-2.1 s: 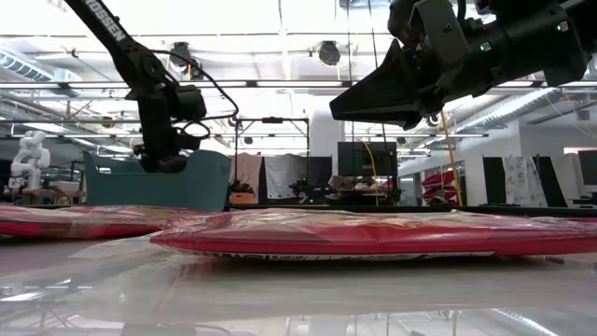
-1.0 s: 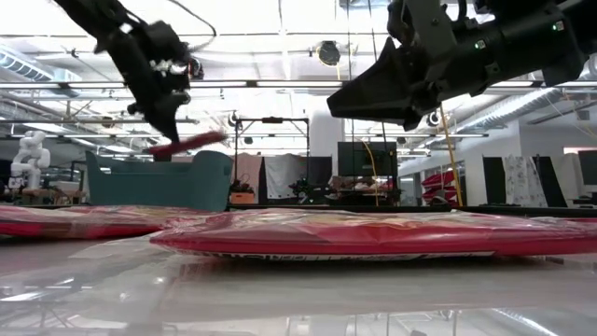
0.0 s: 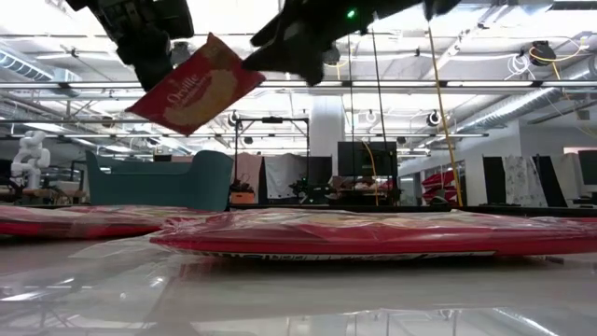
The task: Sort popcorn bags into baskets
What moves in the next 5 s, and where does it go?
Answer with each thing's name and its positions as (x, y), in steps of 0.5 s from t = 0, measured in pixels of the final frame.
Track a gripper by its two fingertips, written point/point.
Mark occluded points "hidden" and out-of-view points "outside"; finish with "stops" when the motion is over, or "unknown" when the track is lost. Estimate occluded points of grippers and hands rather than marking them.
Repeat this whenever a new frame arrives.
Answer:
red popcorn bag: (195, 87) (200, 109) (197, 108) (195, 108) (186, 116) (174, 131) (161, 147) hidden hidden hidden hidden
robot's left gripper: (182, 94)/(182, 94) (186, 113)/(186, 112) (200, 62)/(188, 49) (189, 81)/(170, 73) (187, 89)/(185, 89) (170, 72)/(169, 72) (162, 136)/(161, 136) (155, 164)/(154, 164) (163, 156)/(160, 164) (191, 125)/(195, 125) (204, 78)/(203, 74)
robot's right gripper: (243, 62)/(252, 41) (229, 95)/(230, 88) (232, 84)/(232, 84) (226, 76)/(227, 76) (232, 71)/(234, 72) (276, 74)/(285, 81) (295, 93)/(301, 99) (300, 94)/(305, 101) (300, 93)/(304, 101) (304, 92)/(311, 101) (323, 91)/(331, 101)

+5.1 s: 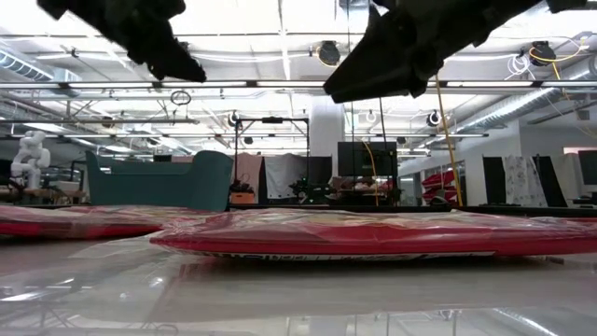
red popcorn bag: (293, 215) (293, 215) (293, 215) (293, 215) (292, 211) (288, 203) (286, 199) (283, 197) (279, 194) (274, 187) (254, 105)
robot's left gripper: (206, 79)/(204, 75) (218, 107)/(217, 105) (225, 126)/(224, 124) (227, 122)/(226, 121) (227, 123)/(225, 122) (244, 98)/(245, 96) (270, 112)/(268, 113) (296, 162)/(286, 165) (282, 183)/(271, 183) (263, 166)/(262, 166) (240, 93)/(239, 93)
robot's right gripper: (325, 90)/(333, 99) (333, 160)/(343, 162) (343, 193)/(363, 208) (326, 205)/(345, 222) (338, 219)/(342, 222) (322, 188)/(322, 188) (323, 179)/(323, 179) (321, 176)/(321, 176) (315, 167)/(315, 167) (323, 136)/(323, 134) (356, 129)/(363, 130)

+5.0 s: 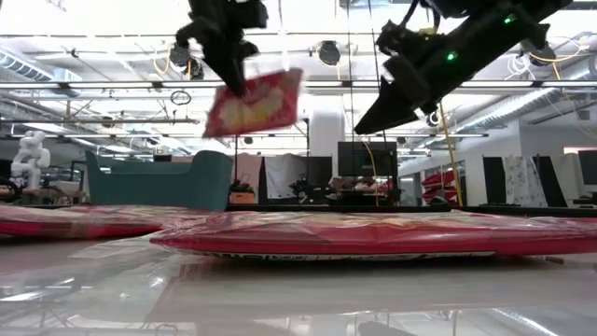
red popcorn bag: (254, 105) (212, 114) (175, 129) (160, 167) hidden hidden hidden hidden hidden hidden hidden
red popcorn bag: (546, 225) (546, 225) (546, 225) (546, 225) (546, 225) (546, 225) (546, 225) (546, 225) (546, 225) (536, 217) (511, 201)
robot's left gripper: (240, 93)/(239, 93) (194, 80)/(193, 80) (168, 119)/(168, 119) (152, 148)/(151, 150) (147, 135)/(146, 145) (198, 123)/(200, 122) (234, 62)/(232, 57) (237, 60)/(234, 55) (242, 66)/(240, 63) (248, 74)/(247, 72) (249, 77)/(247, 75)
robot's right gripper: (356, 129)/(363, 130) (363, 110)/(368, 113) (363, 102)/(367, 106) (363, 102)/(367, 105) (363, 102)/(367, 105) (372, 90)/(376, 103) (546, 78)/(528, 106) outside outside outside (543, 179)/(543, 179)

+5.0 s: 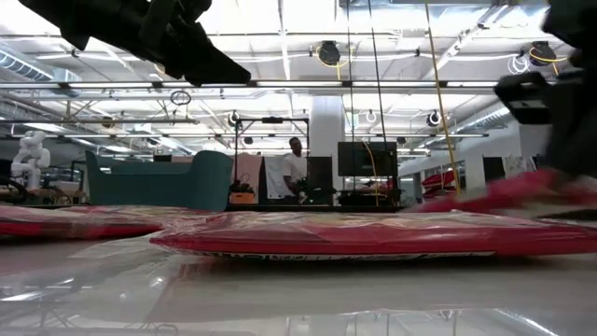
red popcorn bag: (511, 201) (445, 178) (390, 157) (372, 142) (317, 135) (218, 102) (179, 104) (157, 140) (154, 156) (157, 159) (159, 160)
robot's left gripper: (249, 77)/(247, 75) (280, 66)/(272, 64) (349, 109)/(347, 124) (342, 167)/(341, 172) (283, 155)/(283, 156) (187, 103)/(186, 103) (153, 105)/(153, 105) (129, 139)/(128, 139) (136, 154)/(135, 155) stops
robot's right gripper: (543, 179)/(543, 179) (439, 138)/(439, 138) (396, 108)/(396, 108) (385, 75)/(385, 75) (384, 88)/(384, 94) (377, 98)/(381, 104) (382, 105)/(382, 111) (391, 98)/(389, 106) (391, 98)/(390, 106) (392, 99)/(390, 106) (398, 94)/(395, 102)

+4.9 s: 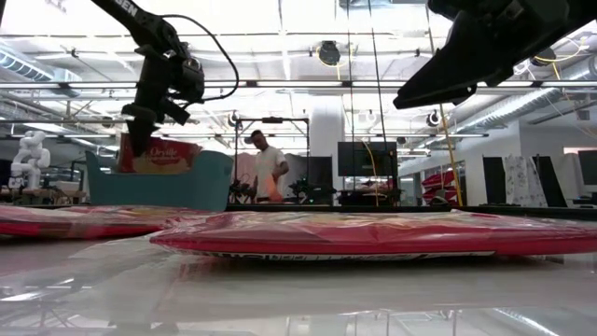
red popcorn bag: (159, 160) (162, 162) (162, 165) (158, 171) hidden hidden hidden (171, 133) (147, 106) (107, 60) (127, 79)
robot's left gripper: (138, 154)/(137, 155) (143, 156)/(143, 156) (143, 152)/(143, 155) (154, 148)/(159, 152) (166, 166)/(167, 168) (167, 176)/(165, 186) (173, 181)/(173, 182) (170, 147)/(170, 147) (154, 74)/(154, 73) (97, 39)/(95, 36) (115, 47)/(112, 42)
robot's right gripper: (398, 94)/(395, 103) (398, 94)/(395, 102) (398, 94)/(395, 102) (398, 94)/(395, 102) (398, 94)/(395, 103) (398, 94)/(395, 103) (398, 94)/(395, 103) (390, 86)/(389, 94) (276, 37)/(290, 45) (150, 32)/(173, 41) (152, 53)/(154, 54)

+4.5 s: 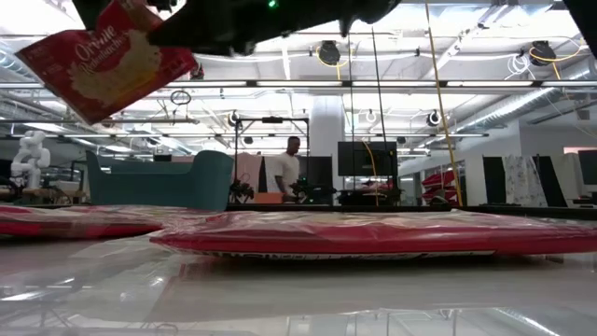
red popcorn bag: (107, 60) (127, 79) (147, 98) (151, 99) (163, 93) (161, 127) (144, 161) (147, 170) hidden hidden hidden
robot's left gripper: (97, 39)/(95, 36) (115, 47)/(112, 42) (164, 51)/(148, 40) (148, 97)/(136, 95) (155, 90)/(154, 90) (150, 123)/(149, 123) (129, 157)/(127, 157) (134, 157)/(131, 158) (150, 131)/(146, 142) (188, 68)/(189, 64) (196, 32)/(188, 19)
robot's right gripper: (150, 32)/(173, 41) (152, 53)/(154, 54) (179, 88)/(180, 88) (174, 69)/(175, 69) (213, 85)/(220, 90) (293, 81)/(303, 88) (350, 89)/(354, 101) (352, 95)/(355, 106) (352, 94)/(355, 106) (350, 64)/(351, 82) (401, 98)/(394, 128)

